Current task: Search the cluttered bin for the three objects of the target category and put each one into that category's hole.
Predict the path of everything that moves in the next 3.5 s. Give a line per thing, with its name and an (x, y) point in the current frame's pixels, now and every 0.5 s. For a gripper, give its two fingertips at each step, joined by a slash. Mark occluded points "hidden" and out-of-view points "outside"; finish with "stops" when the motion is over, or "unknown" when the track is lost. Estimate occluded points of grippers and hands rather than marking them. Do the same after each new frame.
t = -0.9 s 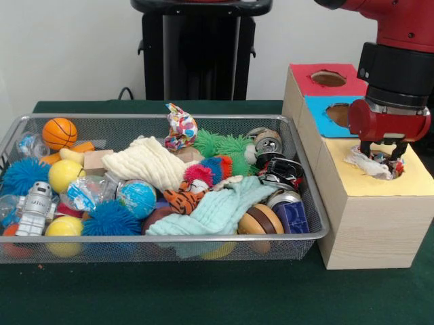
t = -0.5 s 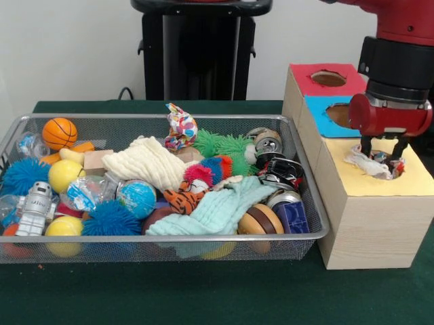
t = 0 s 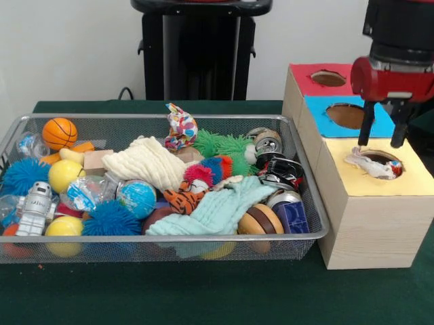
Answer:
robot gripper: (362, 145)/(395, 147) (302, 97)/(354, 100) (144, 104)/(197, 112) (118, 126)/(162, 131) (170, 130)/(208, 130) (194, 139)/(227, 139) (197, 135)/(226, 135) (191, 119)/(222, 119)

